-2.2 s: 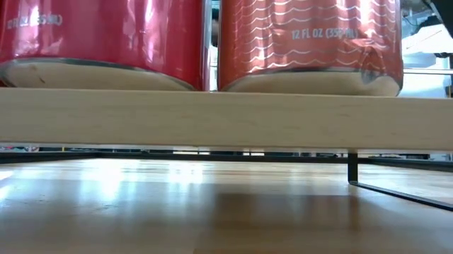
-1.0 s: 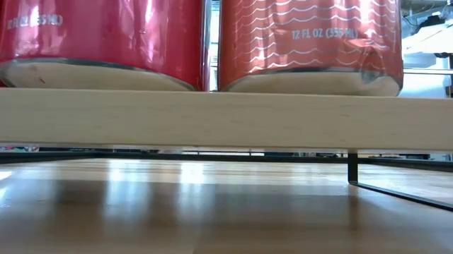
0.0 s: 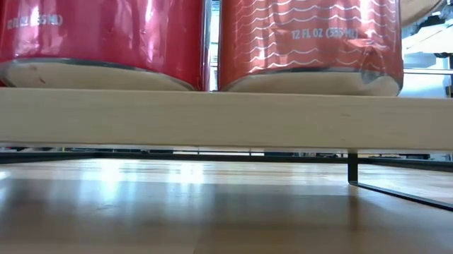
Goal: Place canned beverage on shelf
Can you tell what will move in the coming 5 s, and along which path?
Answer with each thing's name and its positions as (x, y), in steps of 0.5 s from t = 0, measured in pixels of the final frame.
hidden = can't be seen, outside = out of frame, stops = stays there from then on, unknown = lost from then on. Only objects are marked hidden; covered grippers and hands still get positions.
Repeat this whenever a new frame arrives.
green beverage can: (412, 3) (420, 8) (427, 14) (429, 18) (428, 21) (427, 27) (427, 36) (427, 38) stops

